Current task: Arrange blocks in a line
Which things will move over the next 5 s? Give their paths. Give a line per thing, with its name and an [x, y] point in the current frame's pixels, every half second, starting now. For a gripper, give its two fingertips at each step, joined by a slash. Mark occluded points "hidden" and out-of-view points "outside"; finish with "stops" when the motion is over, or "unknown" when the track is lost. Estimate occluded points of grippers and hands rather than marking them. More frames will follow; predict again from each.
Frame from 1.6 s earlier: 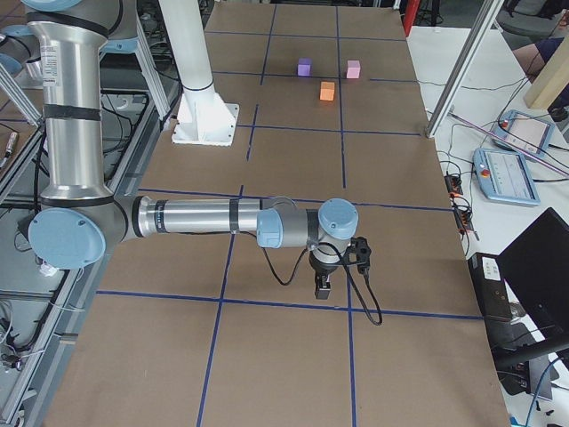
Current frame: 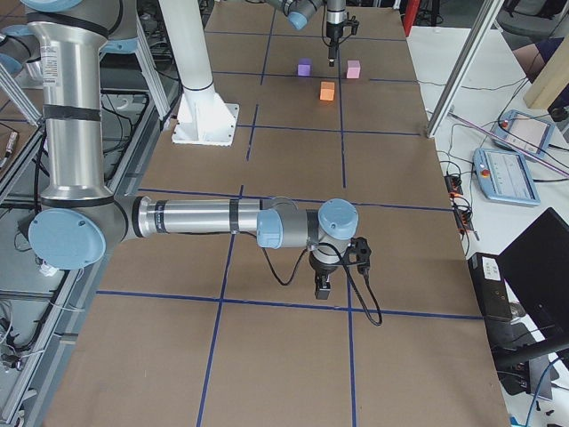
orange block: [327, 91] [327, 91] [327, 91] [327, 91] [327, 91] [327, 91] [327, 91] [327, 91] [331, 87] [331, 76] [331, 62]
robot's left gripper: [329, 61]/[327, 68] [323, 72]/[321, 81] [320, 77]/[319, 86] [321, 78]/[321, 88] [322, 79]/[322, 89] [323, 82]/[323, 92] [322, 86]/[322, 96] [320, 89]/[320, 99] [323, 90]/[323, 96] [331, 68]/[332, 73] [328, 57]/[327, 63]

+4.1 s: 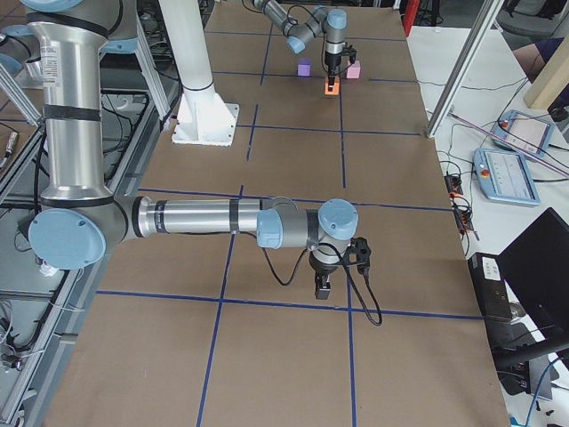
orange block: [332, 86] [331, 73] [331, 59] [330, 58] [329, 62] [326, 68] stops
robot's left gripper: [325, 87]/[325, 92] [331, 65]/[331, 70] [326, 57]/[325, 62] [324, 59]/[323, 64] [322, 63]/[321, 68] [320, 68]/[319, 74] stops

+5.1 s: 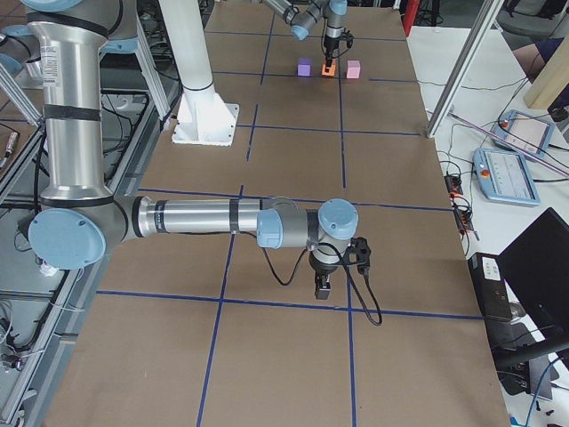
robot's left gripper: [321, 68]/[321, 74] [321, 69]/[321, 74] [322, 68]/[322, 74] [322, 66]/[322, 74] [326, 61]/[326, 70] [333, 44]/[334, 52] [341, 22]/[341, 30] [344, 1]/[341, 10] outside outside outside

